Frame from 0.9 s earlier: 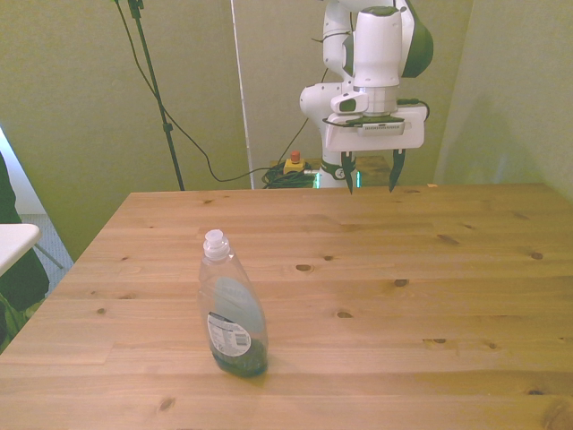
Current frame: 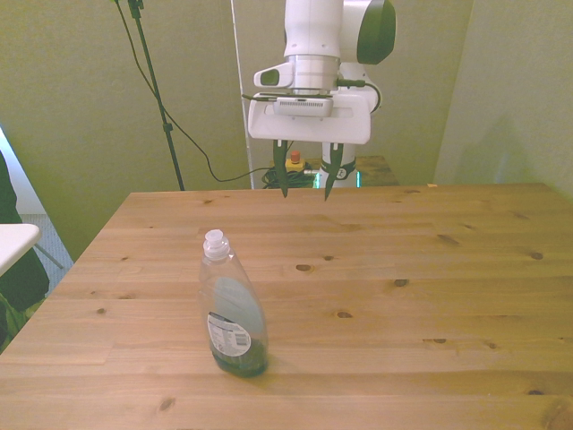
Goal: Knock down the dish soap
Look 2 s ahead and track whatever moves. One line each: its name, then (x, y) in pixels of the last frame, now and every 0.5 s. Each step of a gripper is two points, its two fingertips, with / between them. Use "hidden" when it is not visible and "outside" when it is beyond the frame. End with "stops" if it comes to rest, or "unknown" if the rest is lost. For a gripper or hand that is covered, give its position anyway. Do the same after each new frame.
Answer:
clear dish soap bottle: (233, 312) (233, 312) (233, 312) (233, 312) (221, 339)
robot gripper: (286, 199)/(325, 201) (260, 235)/(281, 237) (250, 260)/(254, 261) (221, 280)/(226, 281) (208, 320)/(212, 322)

